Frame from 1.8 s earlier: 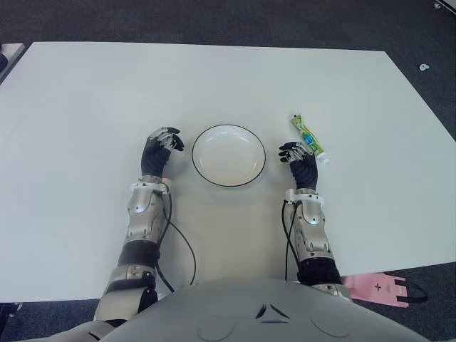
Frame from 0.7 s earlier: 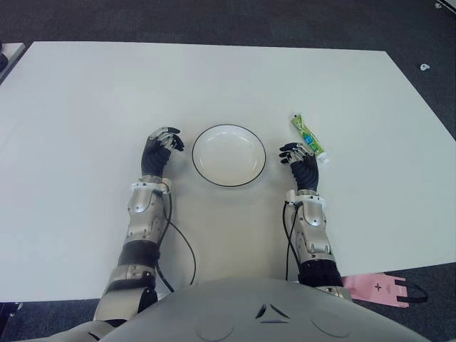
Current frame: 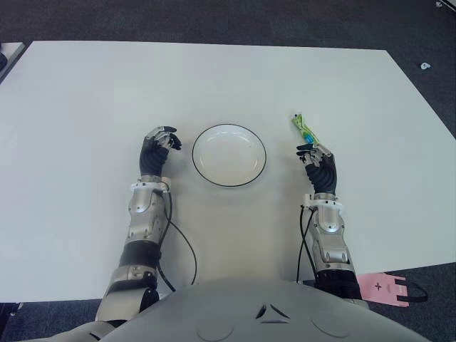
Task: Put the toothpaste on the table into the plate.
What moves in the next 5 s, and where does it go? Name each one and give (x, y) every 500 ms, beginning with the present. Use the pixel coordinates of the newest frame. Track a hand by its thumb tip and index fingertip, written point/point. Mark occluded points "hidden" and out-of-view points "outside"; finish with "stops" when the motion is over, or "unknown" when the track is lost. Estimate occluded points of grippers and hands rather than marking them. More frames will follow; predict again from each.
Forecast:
right robot hand: (307, 155)/(296, 148) (320, 135)/(331, 115) (325, 123)/(337, 103) (325, 115)/(334, 98) (313, 119)/(321, 107) (302, 127)/(311, 118) (299, 131)/(309, 121) (298, 132)/(309, 121) (298, 132)/(309, 122) (299, 135)/(310, 124) (299, 137)/(311, 126)

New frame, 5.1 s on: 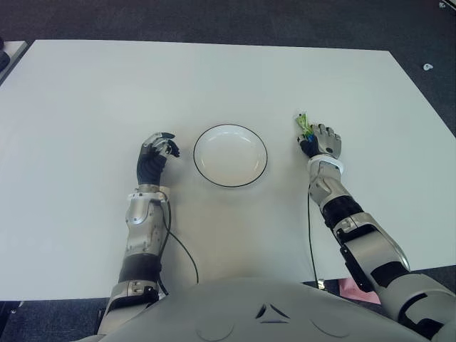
green toothpaste tube: (313, 138) (318, 140) (324, 142) (326, 144) (327, 145) (326, 147) (318, 144) (309, 140) (298, 136) (275, 127) (246, 128)
right robot hand: (299, 137)/(311, 126) (306, 139)/(315, 128) (313, 141)/(319, 131) (315, 143)/(321, 132) (316, 143)/(321, 133) (315, 143)/(320, 134) (309, 138)/(311, 128) (302, 133)/(303, 123) (292, 128)/(291, 117) (268, 120)/(263, 109) (241, 124)/(232, 113)

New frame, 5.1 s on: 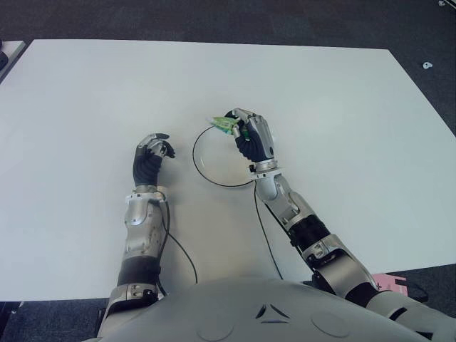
green toothpaste tube: (240, 130) (228, 146) (225, 150) stops
right robot hand: (235, 126)/(225, 115) (220, 143)/(210, 134) (213, 148)/(206, 129) (207, 149)/(207, 117) (206, 148)/(211, 113) (218, 145)/(223, 110) (255, 137)/(253, 117) (292, 129)/(283, 124) (304, 139)/(294, 134) (308, 147)/(298, 142) (307, 151)/(296, 145)

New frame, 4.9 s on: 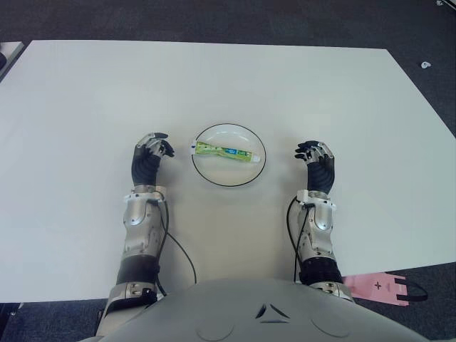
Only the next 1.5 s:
right robot hand: (309, 151)/(298, 145) (300, 149)/(289, 145) (297, 145)/(285, 142) (298, 142)/(286, 139)

